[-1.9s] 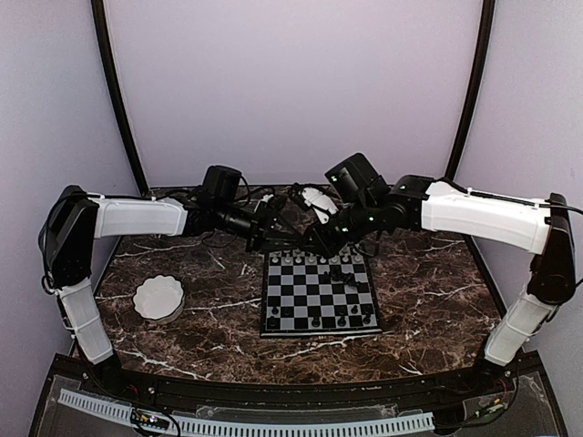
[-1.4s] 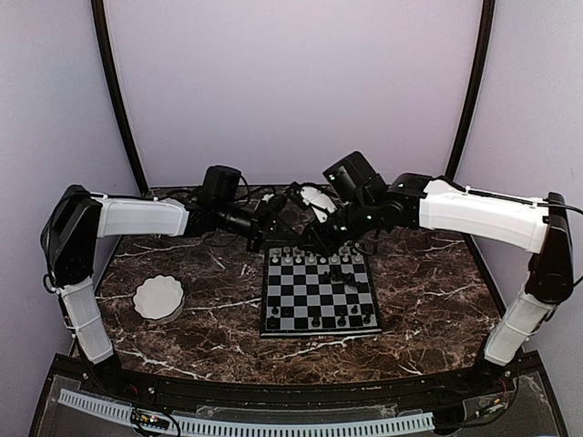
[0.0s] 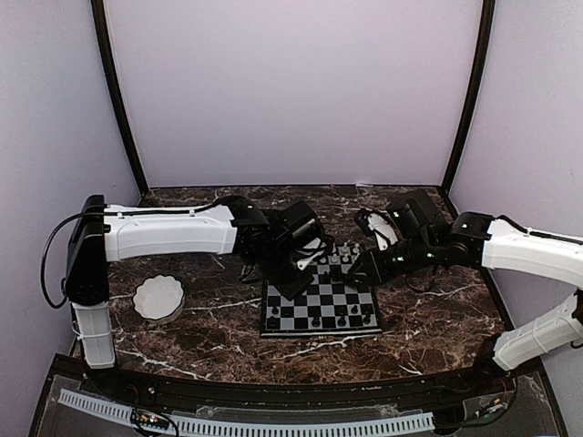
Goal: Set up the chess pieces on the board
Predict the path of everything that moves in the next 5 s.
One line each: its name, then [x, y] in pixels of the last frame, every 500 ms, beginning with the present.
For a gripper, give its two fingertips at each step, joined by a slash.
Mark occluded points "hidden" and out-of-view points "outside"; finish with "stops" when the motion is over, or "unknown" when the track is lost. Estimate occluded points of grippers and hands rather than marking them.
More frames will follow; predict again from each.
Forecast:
black pawn: [297, 295] [300, 304] [300, 310] stops
black pawn: [328, 275] [328, 275] [328, 275] [328, 275] [328, 275] [328, 275] [328, 275] [328, 275] [328, 275] [326, 269] [316, 254]
left gripper: [293, 297]/[300, 293] [296, 305]/[302, 302] [296, 311]/[303, 307] [294, 312]/[306, 307] [293, 307]/[306, 301] [284, 281]/[300, 270] [260, 284]/[276, 271] [257, 283]/[272, 271] [257, 282]/[272, 270] [256, 272]/[271, 262] [267, 249]/[277, 243]
right gripper: [347, 272]/[354, 282] [348, 272]/[355, 282] [348, 272]/[355, 282] [348, 272]/[355, 282] [345, 272]/[353, 282] [329, 269]/[340, 278] [319, 271]/[332, 278] [320, 272]/[332, 278] [323, 273]/[331, 277] [323, 267]/[328, 271] [315, 251]/[318, 256]

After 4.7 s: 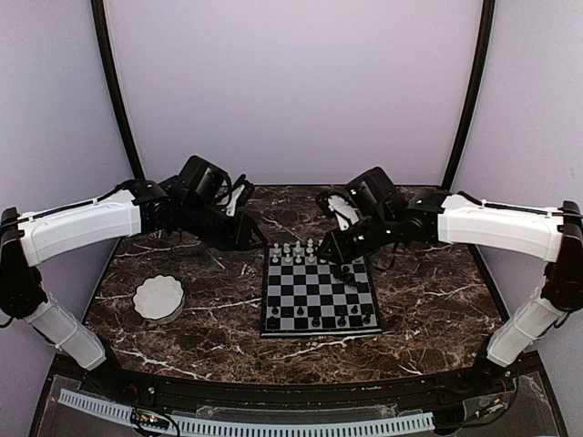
black pawn: [321, 255] [313, 253] [306, 252] [305, 255] [304, 254] [304, 248] [311, 248] [313, 273] [312, 299] [313, 307] [314, 310]
left gripper: [257, 249]/[268, 243] [274, 250]/[284, 243] [291, 251]/[300, 244] [293, 245]/[302, 236] [294, 248]/[303, 240] [299, 249]/[304, 243] [308, 250]/[312, 246] [309, 275]/[315, 271] [308, 301]/[314, 297] [309, 307]/[316, 304] [311, 310]/[317, 307]
right gripper: [319, 252]/[322, 257] [312, 251]/[315, 256] [305, 250]/[309, 254] [304, 253]/[308, 258] [303, 253]/[306, 257] [304, 246]/[307, 252] [336, 259]/[341, 267] [356, 274]/[364, 284] stops

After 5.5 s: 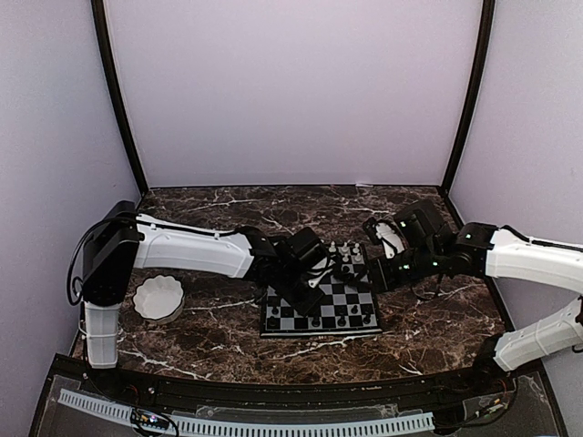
black knight: [353, 284] [353, 284] [353, 284] [353, 284] [353, 284] [353, 284] [353, 285] [353, 284] [336, 274] [319, 262] [315, 257]
left gripper: [309, 312]/[321, 305] [308, 303]/[321, 294] [301, 270]/[315, 260] [294, 260]/[308, 251] [289, 263]/[304, 254] [289, 264]/[303, 255] [289, 265]/[303, 256] [289, 263]/[303, 255] [300, 262]/[311, 255] [309, 262]/[316, 255] [312, 259]/[316, 254]
right gripper: [358, 277]/[366, 288] [358, 274]/[366, 284] [351, 269]/[361, 279] [343, 270]/[355, 280] [342, 276]/[354, 284] [345, 280]/[356, 287] [350, 283]/[356, 288] [350, 282]/[356, 287] [333, 271]/[338, 277] [318, 260]/[322, 265] [315, 255]/[320, 263]

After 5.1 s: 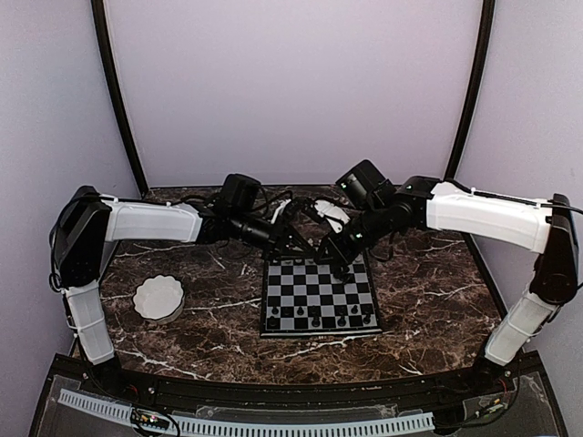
black knight: [315, 257] [296, 260] [288, 285] [282, 315] [285, 320] stops
left gripper: [312, 258]/[316, 254] [294, 261]/[298, 258] [285, 286]/[290, 282] [278, 317]/[285, 312] [281, 322]/[288, 317] [282, 323]/[291, 318] [280, 324]/[292, 317] [284, 313]/[298, 304] [287, 287]/[303, 277] [282, 273]/[297, 262] [280, 270]/[296, 260]
right gripper: [315, 254]/[321, 263] [339, 264]/[346, 272] [344, 266]/[352, 275] [344, 267]/[353, 276] [344, 267]/[353, 276] [345, 267]/[353, 276] [346, 267]/[354, 276] [350, 268]/[358, 277] [352, 260]/[361, 269] [348, 254]/[359, 263] [346, 266]/[358, 275]

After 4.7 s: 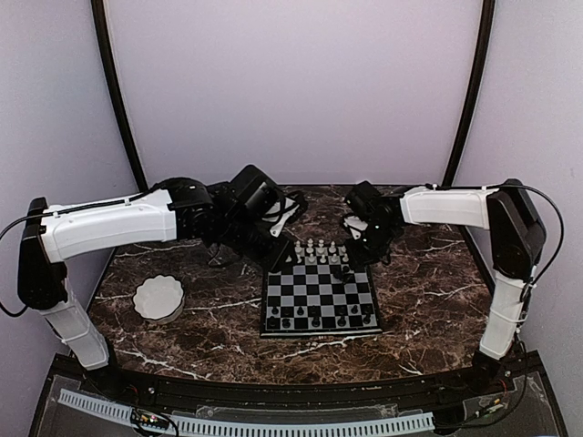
black bishop: [350, 278] [363, 288] [366, 292] [362, 290] [360, 290] [359, 289] [359, 289] [361, 290] [362, 290] [351, 279] [325, 254]
left gripper: [278, 270]/[293, 259] [282, 270]/[298, 261] [284, 273]/[300, 263] [285, 277]/[300, 268] [285, 277]/[301, 268] [285, 278]/[301, 269] [285, 279]/[301, 269] [285, 280]/[300, 271] [284, 282]/[300, 272] [287, 268]/[301, 259] [296, 239]/[305, 234]
right gripper: [347, 259]/[358, 268] [345, 273]/[357, 281] [349, 270]/[361, 279] [352, 277]/[365, 285] [353, 284]/[366, 290] [351, 287]/[365, 291] [353, 288]/[365, 291] [356, 289]/[365, 292] [359, 289]/[366, 292] [348, 277]/[354, 281] [323, 251]/[328, 256]

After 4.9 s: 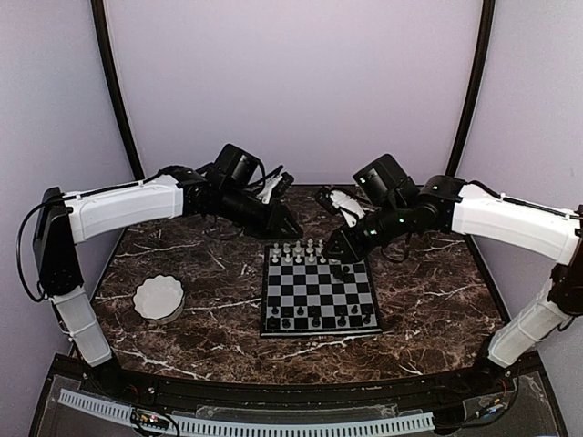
black bishop: [326, 255] [319, 249] [314, 244] [313, 243] [312, 242] [298, 277] [293, 309] [297, 320] stops
left gripper: [294, 239]/[303, 233] [304, 243]/[311, 236] [310, 245]/[316, 239] [310, 244]/[315, 239] [310, 242]/[313, 239] [294, 278]/[300, 274] [290, 311]/[297, 306] [293, 321]/[301, 317] [296, 323]/[304, 319] stops
right gripper: [324, 252]/[329, 257] [318, 248]/[322, 253] [315, 246]/[319, 252] [316, 246]/[322, 253] [318, 246]/[325, 255] [336, 249]/[344, 259] [342, 253]/[350, 263] [346, 255]/[354, 265] [346, 257]/[354, 267] [345, 261]/[353, 270] [343, 263]/[352, 272]

